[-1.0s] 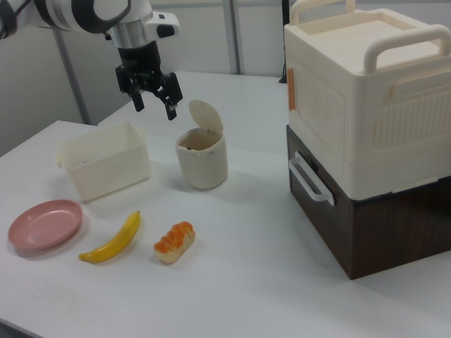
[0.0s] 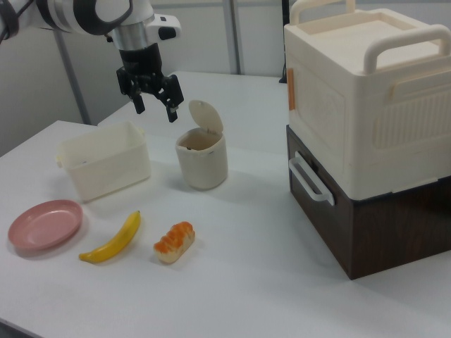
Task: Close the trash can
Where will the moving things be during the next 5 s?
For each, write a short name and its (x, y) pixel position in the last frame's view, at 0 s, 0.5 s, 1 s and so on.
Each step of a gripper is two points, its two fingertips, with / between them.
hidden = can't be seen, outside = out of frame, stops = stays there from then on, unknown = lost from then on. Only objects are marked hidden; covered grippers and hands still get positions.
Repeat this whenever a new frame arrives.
gripper: (175, 120)/(145, 113) (175, 120)/(145, 112) (175, 120)/(145, 113) (175, 120)/(145, 113) (176, 133)/(148, 126) (176, 143)/(172, 143) (198, 135)/(198, 135) (211, 110)/(211, 110) (212, 97)/(212, 97) stops

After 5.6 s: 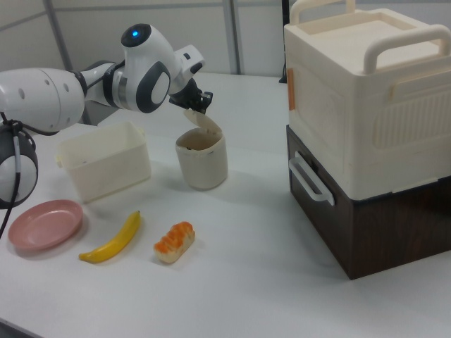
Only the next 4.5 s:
cream trash can lid: (202, 122) (201, 132) (199, 138) stops
gripper: (206, 113)/(206, 113) (197, 127)/(197, 127) (198, 145)/(198, 145) (198, 146)/(198, 146) (194, 132)/(194, 132) (193, 131)/(175, 129) (179, 132)/(149, 128) (173, 123)/(143, 118) (172, 121)/(143, 114) (170, 125)/(141, 118)

